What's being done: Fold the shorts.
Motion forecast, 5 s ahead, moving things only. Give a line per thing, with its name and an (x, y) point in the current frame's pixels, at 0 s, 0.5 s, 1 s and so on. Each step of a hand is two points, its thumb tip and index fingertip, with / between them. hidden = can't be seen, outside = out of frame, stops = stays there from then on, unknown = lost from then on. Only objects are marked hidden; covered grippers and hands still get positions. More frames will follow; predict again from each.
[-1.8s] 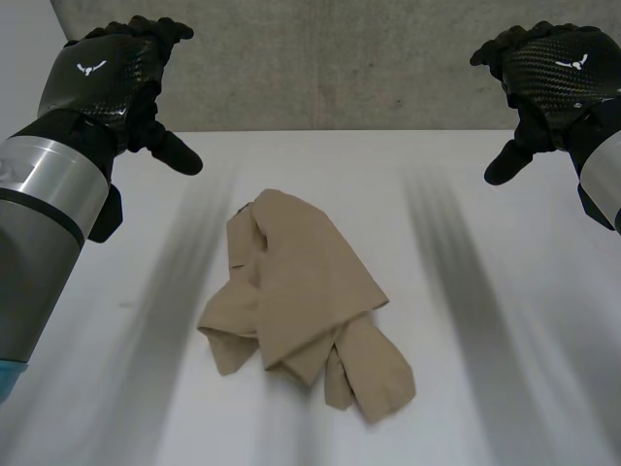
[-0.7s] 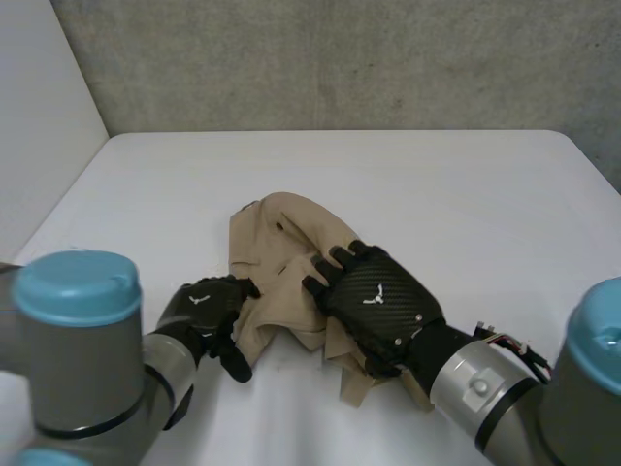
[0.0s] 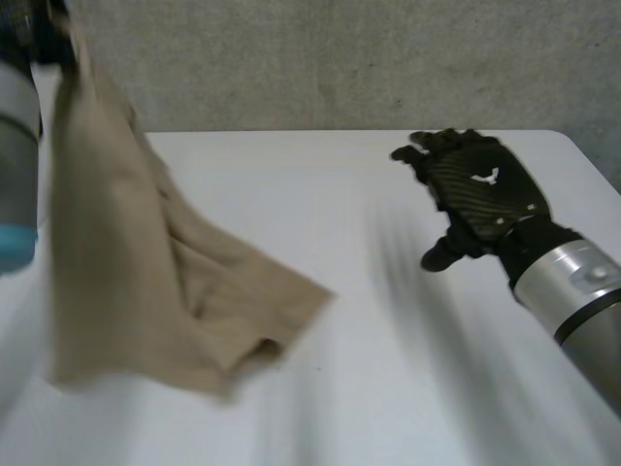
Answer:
khaki shorts: (147, 252) (207, 289) (254, 318) (254, 318) (257, 312) (261, 301) (265, 291) (264, 291) (264, 291) (268, 291) (273, 290)
left black robot hand: (70, 64)/(64, 19) (251, 179)/(274, 95) (366, 274)/(406, 162) (215, 292)/(230, 195) (158, 273)/(163, 185) (164, 230)/(168, 146) (171, 186)/(174, 107) (152, 271)/(167, 189) (135, 353)/(149, 272) (145, 374)/(160, 297) (161, 385)/(180, 312)
right black robot hand: (428, 264)/(395, 155) (444, 273)/(415, 162) (452, 286)/(425, 177) (430, 318)/(392, 227) (407, 301)/(368, 222) (385, 251)/(351, 180) (362, 200)/(334, 138) (395, 278)/(353, 204) (404, 335)/(372, 280) (415, 332)/(392, 290) (430, 320)/(412, 288)

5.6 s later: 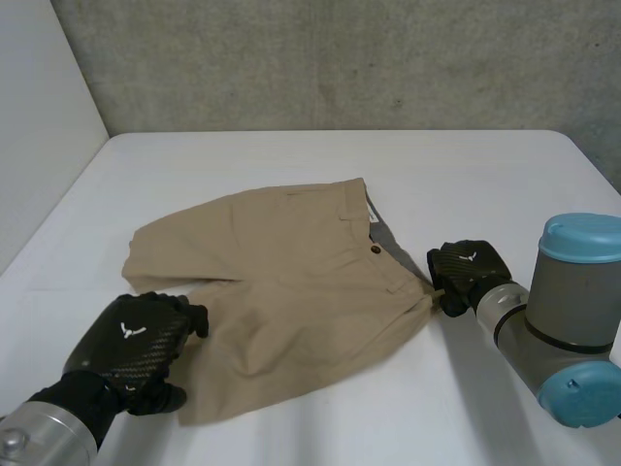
khaki shorts: (278, 289) (278, 289) (280, 288) (283, 267) (289, 249) (314, 291) (311, 285) (311, 288) (325, 290) (357, 290) (380, 293)
left black robot hand: (180, 397)/(203, 330) (184, 430)/(211, 354) (188, 417)/(212, 364) (178, 330)/(196, 292) (148, 173)/(155, 131) (201, 241)/(212, 212) (207, 239)/(215, 212) (205, 271)/(221, 213) (203, 289)/(223, 209) (197, 284)/(216, 197) (209, 276)/(227, 182)
right black robot hand: (447, 307)/(437, 284) (447, 305)/(437, 284) (447, 305)/(438, 283) (465, 264)/(454, 243) (514, 160)/(501, 137) (468, 222)/(457, 206) (442, 223)/(435, 206) (447, 286)/(427, 231) (446, 311)/(414, 237) (435, 278)/(394, 217) (423, 254)/(375, 196)

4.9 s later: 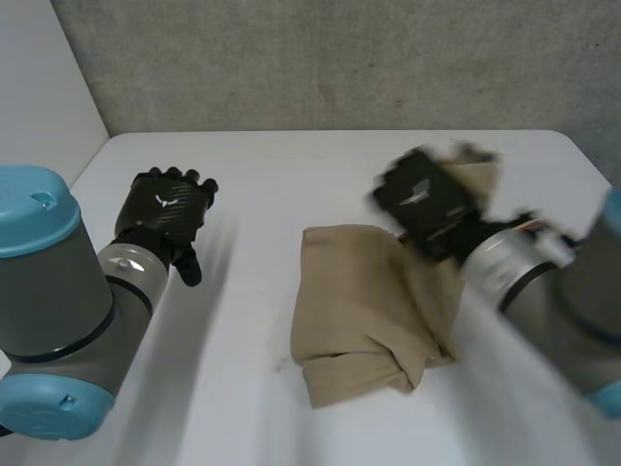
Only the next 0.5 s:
khaki shorts: (383, 289) (365, 308)
left black robot hand: (193, 281)/(212, 187) (273, 256)/(288, 159)
right black robot hand: (427, 251)/(377, 200) (408, 262)/(367, 178)

